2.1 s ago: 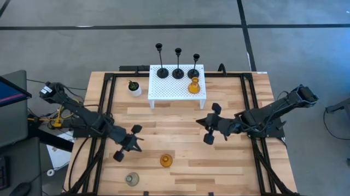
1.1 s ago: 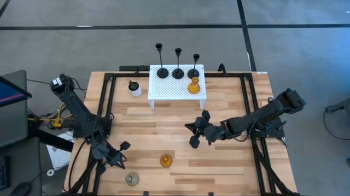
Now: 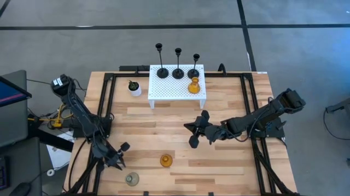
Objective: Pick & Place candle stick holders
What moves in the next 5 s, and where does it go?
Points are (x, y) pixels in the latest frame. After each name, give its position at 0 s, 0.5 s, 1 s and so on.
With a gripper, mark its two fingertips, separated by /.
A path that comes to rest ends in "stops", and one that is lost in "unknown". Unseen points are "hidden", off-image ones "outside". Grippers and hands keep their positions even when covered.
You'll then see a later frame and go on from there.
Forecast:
green glass candle holder: (132, 179) (132, 179) (132, 179) (132, 179) (132, 179) (132, 179) (132, 179) (131, 179) (137, 165) (151, 141) (164, 116)
robot's left gripper: (125, 167)/(122, 170) (130, 172)/(122, 178) (135, 173)/(124, 182) (138, 177)/(126, 187) (137, 179)/(126, 188) (136, 180)/(128, 187) (134, 181)/(130, 185) (135, 181)/(130, 185) (137, 170)/(133, 175) (152, 145)/(150, 151) (166, 109)/(166, 114)
robot's right gripper: (184, 125)/(184, 125) (184, 125)/(184, 125) (184, 125)/(184, 125) (184, 125)/(184, 125) (184, 128)/(184, 128) (184, 129)/(184, 129) (184, 129)/(184, 129) (184, 129)/(184, 129) (185, 129)/(185, 129) (188, 129)/(188, 129) (199, 129)/(199, 129)

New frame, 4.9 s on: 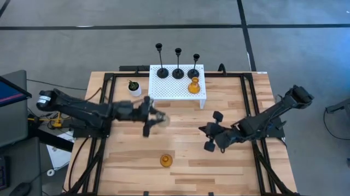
green glass candle holder: (162, 119) (174, 97) (177, 87) stops
robot's left gripper: (165, 115)/(165, 120) (177, 91)/(178, 95) (180, 80)/(182, 84) (180, 80)/(182, 84) (180, 80)/(182, 84) (180, 79)/(183, 84) (180, 77)/(183, 85) (178, 74)/(182, 83) (172, 95)/(169, 106) (153, 137)/(147, 143) (153, 155)/(146, 160)

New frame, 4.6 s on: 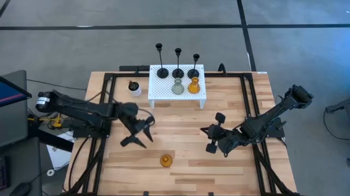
robot's left gripper: (152, 141)/(146, 147) (155, 154)/(149, 159) (157, 153)/(152, 158) (158, 154)/(154, 157) (157, 152)/(154, 155) (155, 150)/(153, 153) (155, 150)/(153, 153) (160, 143)/(157, 149) (161, 145)/(154, 155) (170, 154)/(163, 163) (172, 160)/(165, 169)

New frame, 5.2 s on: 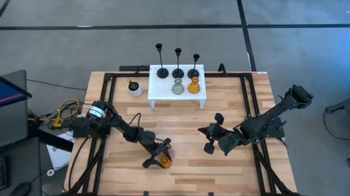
amber glass candle holder: (165, 161) (164, 150) (164, 138) (162, 122) (160, 104) (159, 90) (165, 88) stops
robot's left gripper: (171, 162)/(165, 169) (172, 161)/(169, 165) (171, 148)/(170, 153) (166, 118)/(166, 123) (156, 86)/(160, 91) (162, 79)/(165, 83) (167, 78)/(171, 82) (166, 77)/(170, 81) (164, 77)/(167, 81) stops

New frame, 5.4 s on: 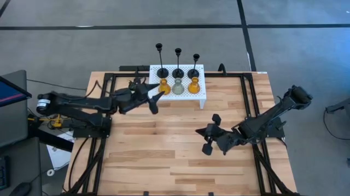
robot's left gripper: (160, 83)/(164, 90) (159, 99)/(159, 99) (152, 102)/(152, 102) (149, 103)/(149, 103) (149, 103)/(149, 103) (149, 103)/(149, 103) (151, 111)/(151, 111) (147, 124)/(147, 124) (140, 117)/(140, 118) stops
robot's right gripper: (196, 131)/(196, 131) (179, 121)/(179, 121) (167, 102)/(167, 102) (167, 87)/(167, 87) (166, 83)/(166, 83) (166, 88)/(166, 88) (174, 102)/(174, 102) (192, 110)/(192, 110) (207, 106)/(207, 106) (213, 107)/(213, 107) (218, 109)/(218, 109)

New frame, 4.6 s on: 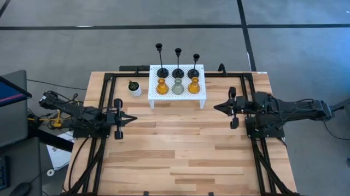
robot's left gripper: (138, 118)/(138, 118) (138, 118)/(138, 118) (138, 118)/(138, 118) (138, 118)/(138, 118) (138, 118)/(138, 118) (138, 118)/(138, 118) (138, 118)/(138, 118) (138, 119)/(138, 119) (137, 130)/(137, 131) (130, 127)/(130, 128) (132, 131)/(132, 131)
robot's right gripper: (213, 107)/(213, 107) (219, 108)/(219, 108) (224, 109)/(224, 109) (221, 115)/(221, 115) (222, 118)/(222, 118) (220, 120)/(220, 120) stops

